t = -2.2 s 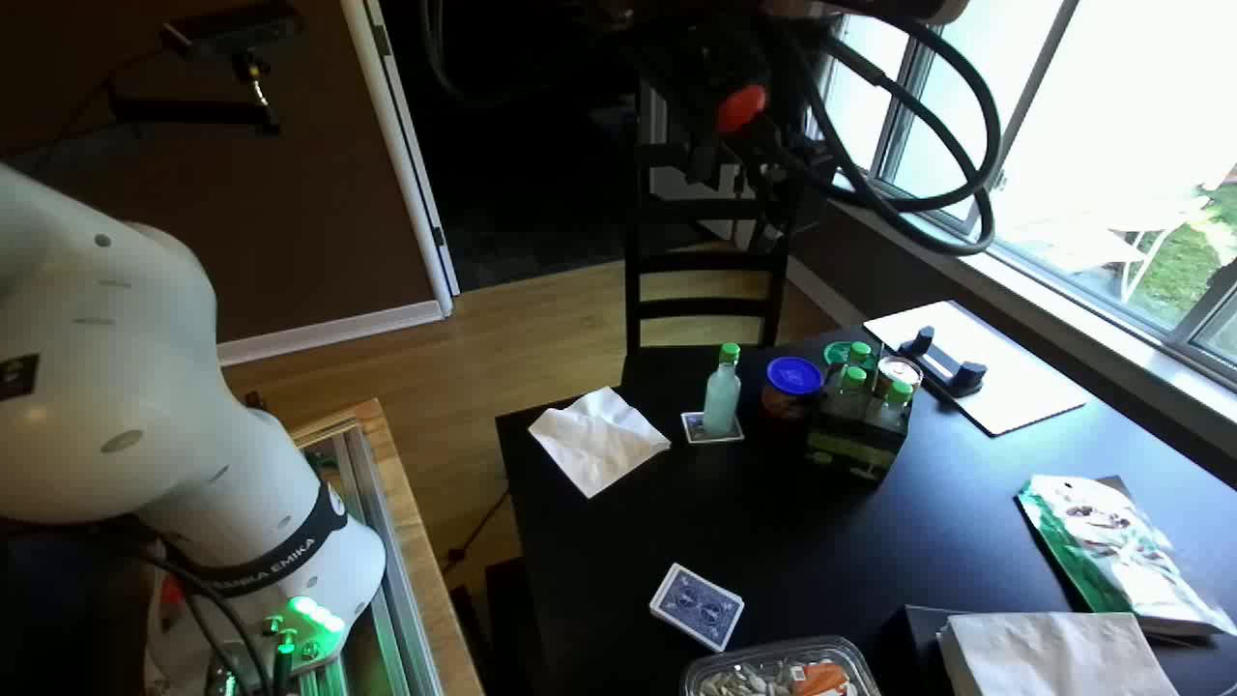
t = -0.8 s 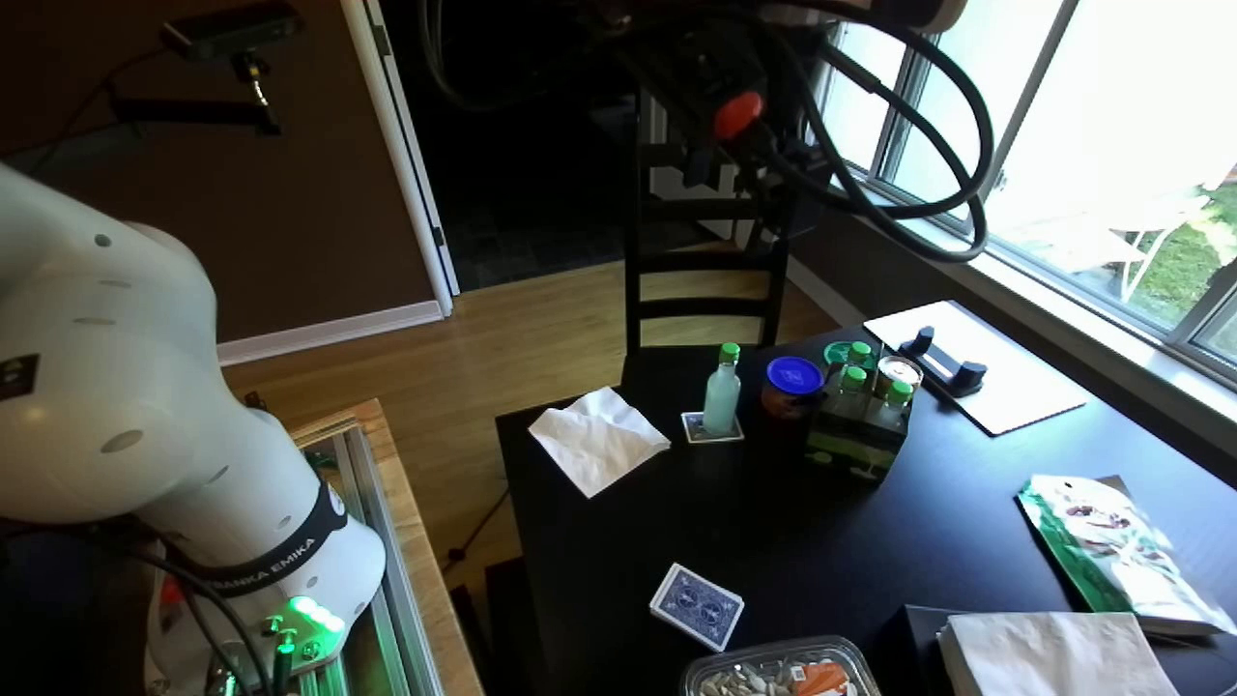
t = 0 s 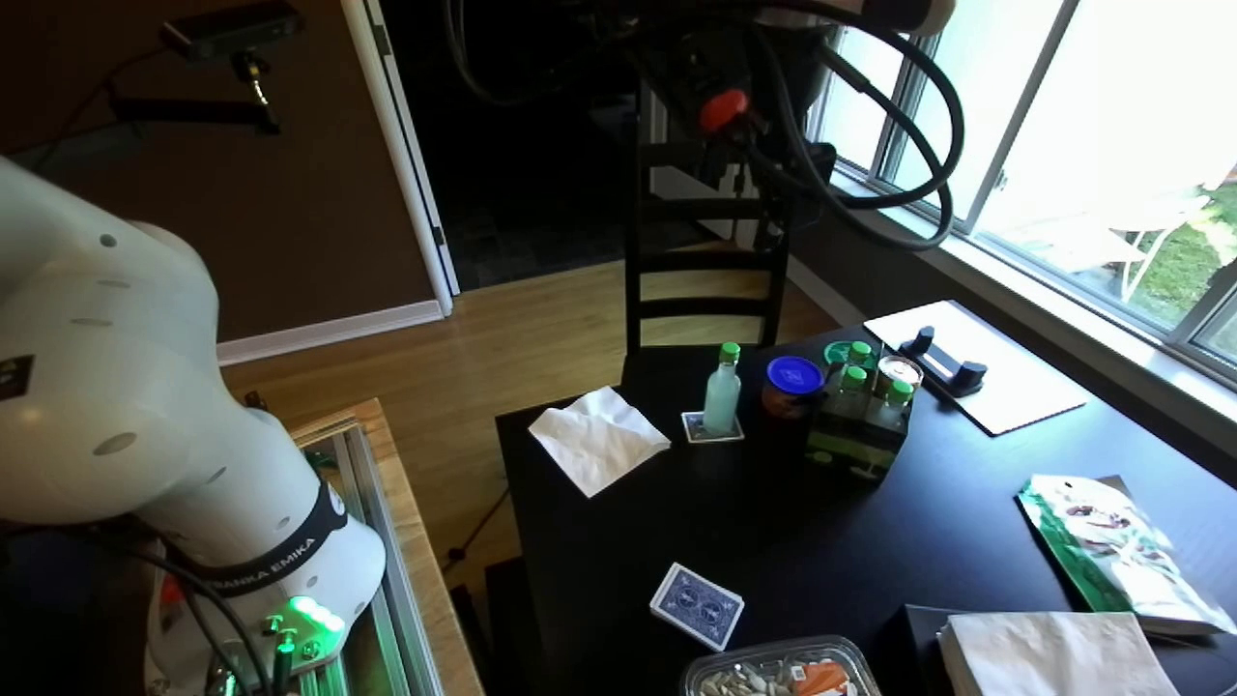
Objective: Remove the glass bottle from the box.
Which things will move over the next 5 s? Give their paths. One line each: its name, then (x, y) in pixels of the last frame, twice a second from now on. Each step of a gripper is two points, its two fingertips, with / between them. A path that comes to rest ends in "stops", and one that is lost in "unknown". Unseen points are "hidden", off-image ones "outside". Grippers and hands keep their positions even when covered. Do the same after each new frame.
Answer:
gripper: (767, 247)/(719, 184) (811, 223)/(787, 166) (852, 247)/(847, 192) (922, 337)/(927, 283) (857, 337)/(875, 301) (827, 353)/(840, 316) (798, 370)/(803, 332) (814, 370)/(818, 329) (838, 382)/(841, 345) (848, 390)/(849, 364) (847, 394)/(848, 376)

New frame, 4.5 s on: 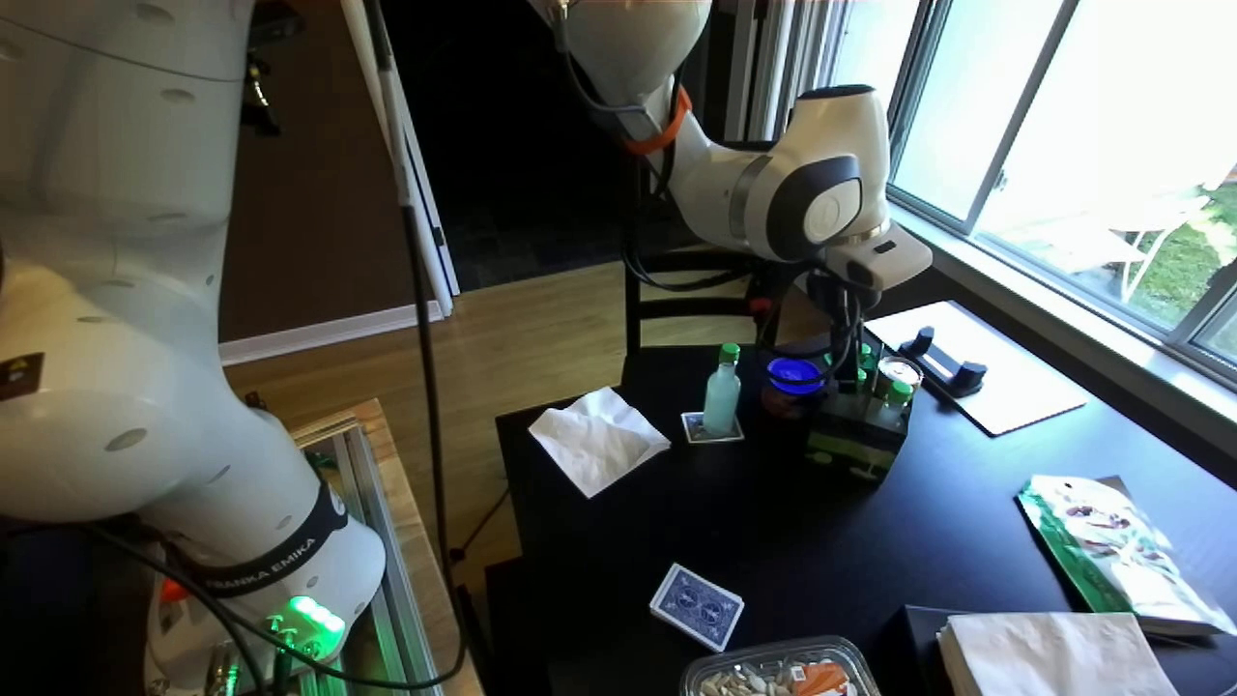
glass bottle with green cap: (839, 416) (839, 416) (841, 405) (861, 374) (866, 377) (874, 396) (884, 424) (888, 504) (880, 548) (890, 579) (899, 599)
gripper: (849, 390)/(850, 365) (847, 394)/(848, 377) (849, 378)/(849, 365) (864, 324)/(868, 314) (869, 318)/(880, 309) (866, 323)/(876, 314) (896, 365)/(908, 355) (906, 453)/(919, 442) (901, 504)/(913, 492) (911, 534)/(923, 522) (928, 562)/(940, 548)

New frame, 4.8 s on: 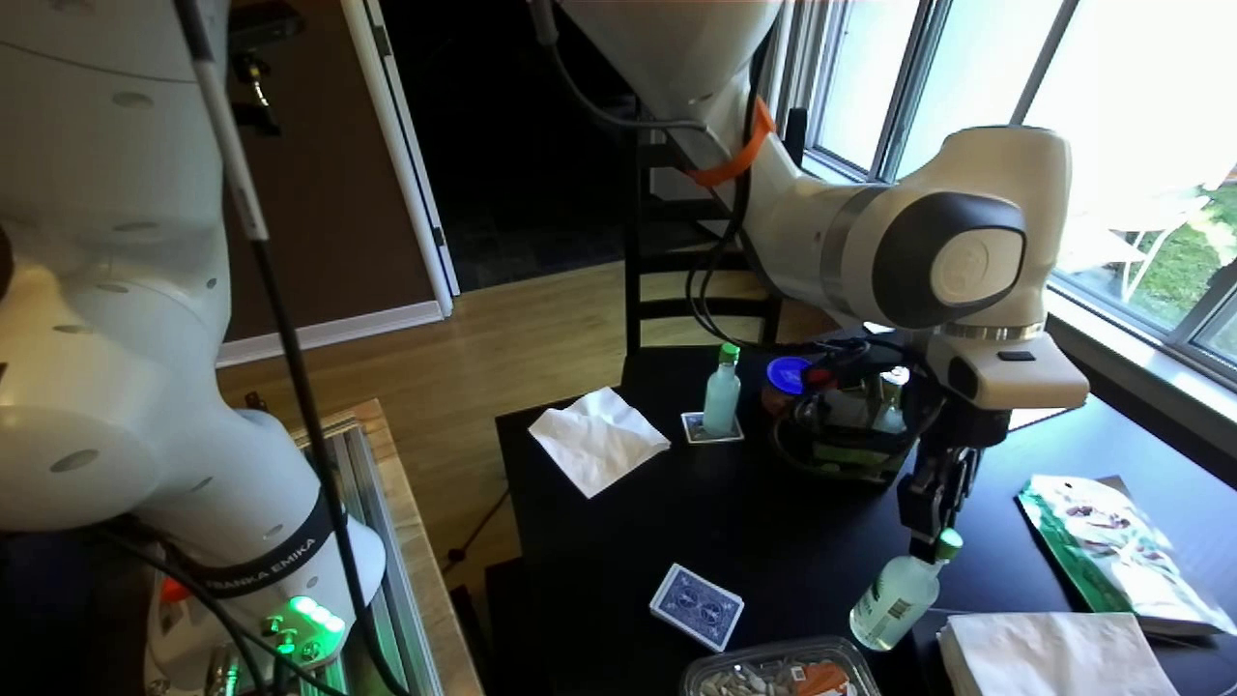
glass bottle with green cap: (901, 595) (896, 605) (892, 615) (897, 620) (914, 626) (932, 652) (941, 667) (947, 679) (941, 685) stops
stack of white napkins: (1057, 661) (1057, 661) (1057, 661) (1060, 661) (1068, 661) (1078, 663) stops
gripper: (926, 556)/(937, 542) (928, 563)/(939, 549) (918, 578)/(929, 564) (921, 588)/(932, 573) (939, 596)/(951, 580) (960, 626)/(973, 609) (977, 649)/(990, 632) (989, 666)/(1002, 649) (953, 690)/(985, 652) (937, 679)/(979, 630) (945, 652)/(988, 605)

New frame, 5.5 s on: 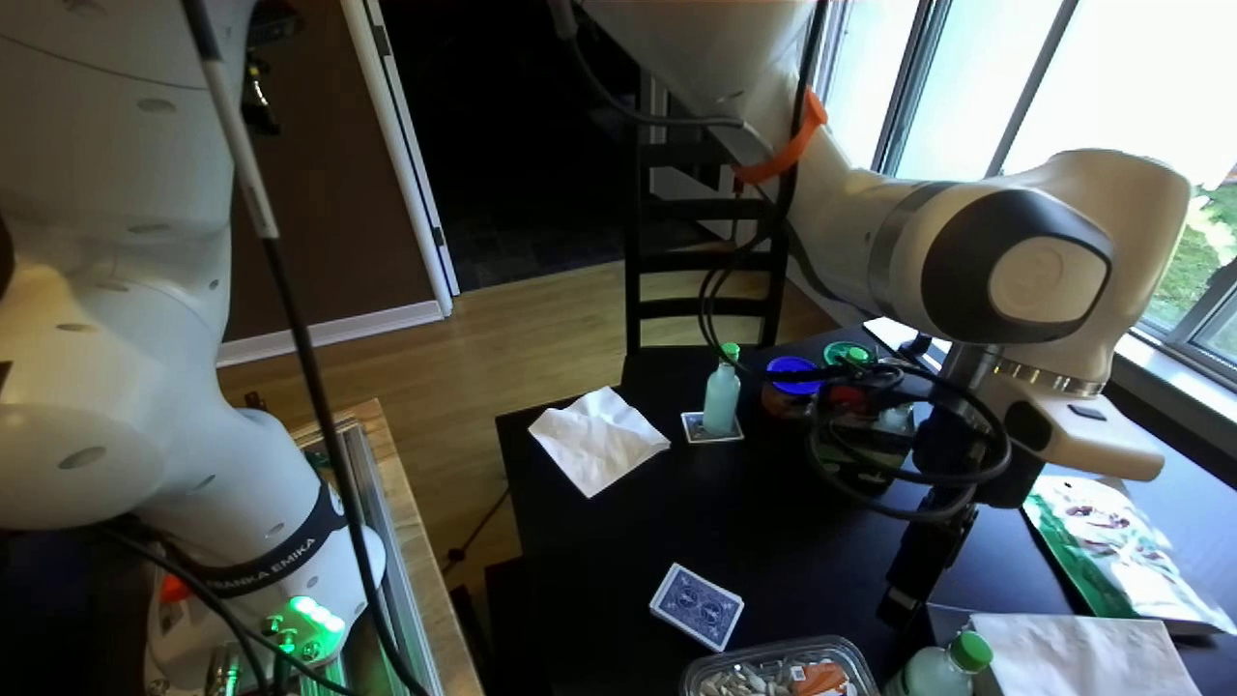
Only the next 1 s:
gripper: (896, 624)/(922, 580) (839, 584)/(835, 536) (812, 553)/(778, 495)

